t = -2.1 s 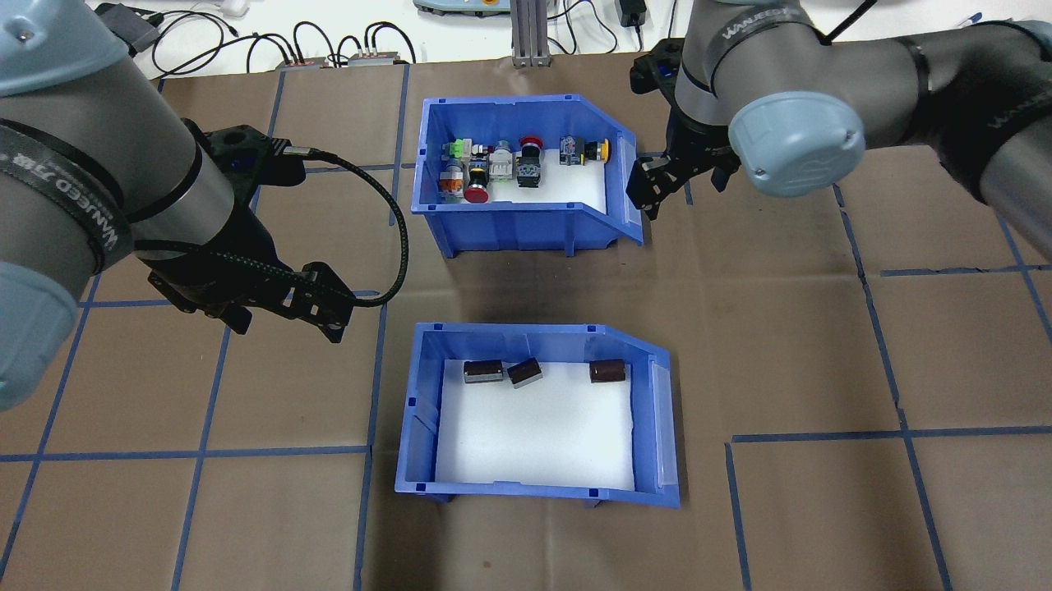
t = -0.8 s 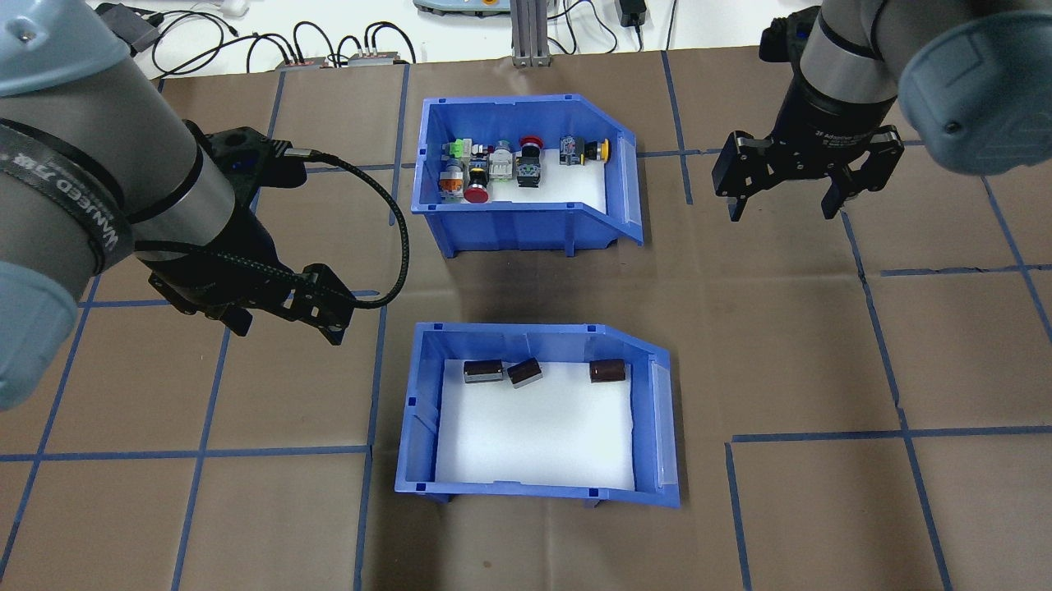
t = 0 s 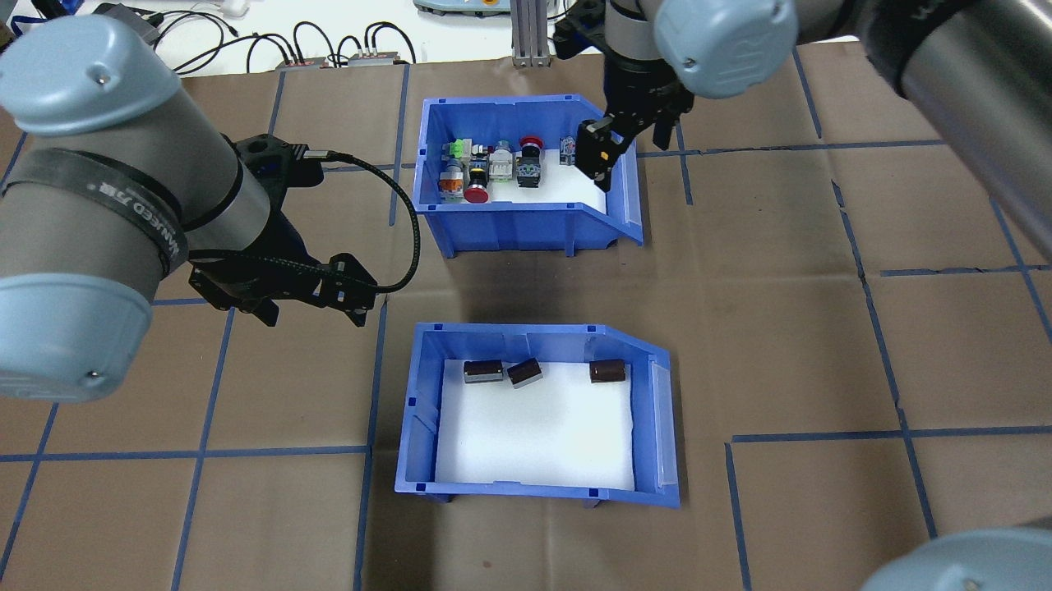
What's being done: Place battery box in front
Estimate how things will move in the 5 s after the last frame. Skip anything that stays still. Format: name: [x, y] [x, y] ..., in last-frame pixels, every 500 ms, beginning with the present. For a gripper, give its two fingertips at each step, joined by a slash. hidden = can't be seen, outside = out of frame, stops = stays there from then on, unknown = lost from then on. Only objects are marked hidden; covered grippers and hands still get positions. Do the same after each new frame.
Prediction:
blue bin with push buttons: [528, 172] [528, 172] [528, 172] [528, 172] [530, 167] [571, 149] [663, 141] [766, 140] [808, 163] [833, 217] [840, 234]
blue bin with dark batteries: [537, 412] [537, 412] [537, 412] [537, 412] [537, 412] [537, 412] [537, 412] [537, 412] [531, 403] [492, 347] [466, 275]
robot's left gripper: [279, 321]/[360, 320] [298, 410]/[365, 359] [335, 514]/[369, 432] [391, 538]/[409, 452] [449, 520]/[463, 440] [468, 520]/[480, 444] [479, 516]/[488, 444] [507, 490]/[509, 472] [508, 486]/[508, 486] [460, 419]/[460, 419] [434, 313]/[434, 313]
robot's right gripper: [603, 187]/[657, 148] [520, 206]/[549, 155] [501, 224]/[513, 171] [505, 229]/[509, 204] [507, 211]/[507, 207] [539, 190]/[539, 187] [661, 175]/[661, 172] [767, 180]/[766, 176] [835, 221]/[834, 217] [836, 267]/[835, 263] [839, 286]/[838, 282]

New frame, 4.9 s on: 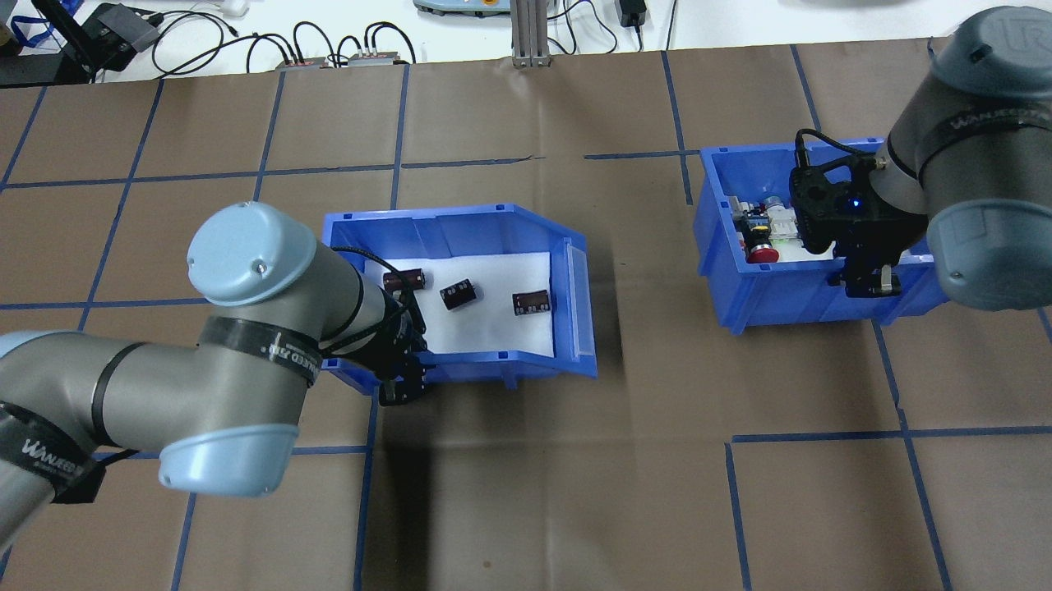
blue bin with push buttons: [835, 233] [858, 238] [868, 252] [862, 282] [842, 308] [768, 323] [673, 334] [626, 338] [605, 342] [597, 345] [597, 346]
blue bin with dark batteries: [459, 297] [495, 187] [540, 152] [552, 152] stops
robot's left gripper: [431, 337]/[431, 337] [469, 235]/[469, 235] [522, 194]/[522, 193] [536, 214]/[535, 172] [522, 199]/[524, 153] [445, 192]/[480, 139] [340, 214]/[411, 183] [304, 258]/[383, 257] [232, 283]/[317, 286] [229, 303]/[317, 298] [200, 314]/[293, 313]
robot's right gripper: [837, 286]/[836, 282] [869, 287]/[867, 282] [880, 303]/[879, 298] [868, 345]/[867, 340] [821, 381]/[820, 376] [730, 394]/[729, 389] [653, 409]/[653, 404] [605, 419]/[605, 414] [580, 418]/[579, 411] [576, 450]/[577, 377] [592, 426]/[598, 352]

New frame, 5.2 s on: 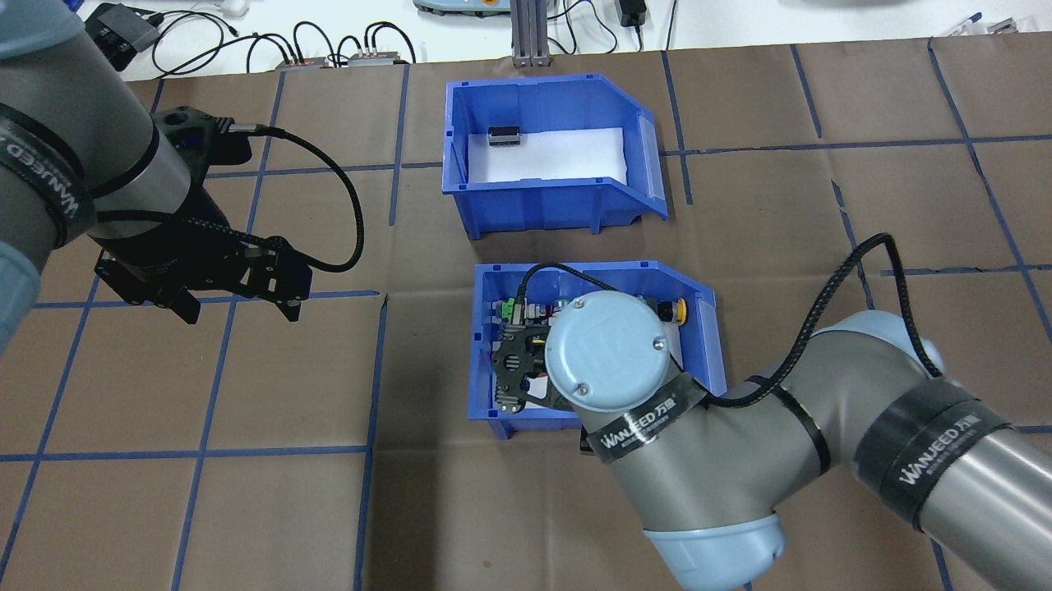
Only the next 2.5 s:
robot's left gripper: [200, 313]/[293, 312] [210, 282]/[299, 284] [225, 276]/[312, 277] stops
robot's right gripper: [610, 405]/[622, 331] [679, 334]/[717, 270] [735, 269]/[804, 233] [736, 228]/[821, 226] [735, 199]/[823, 202] [737, 201]/[825, 204]

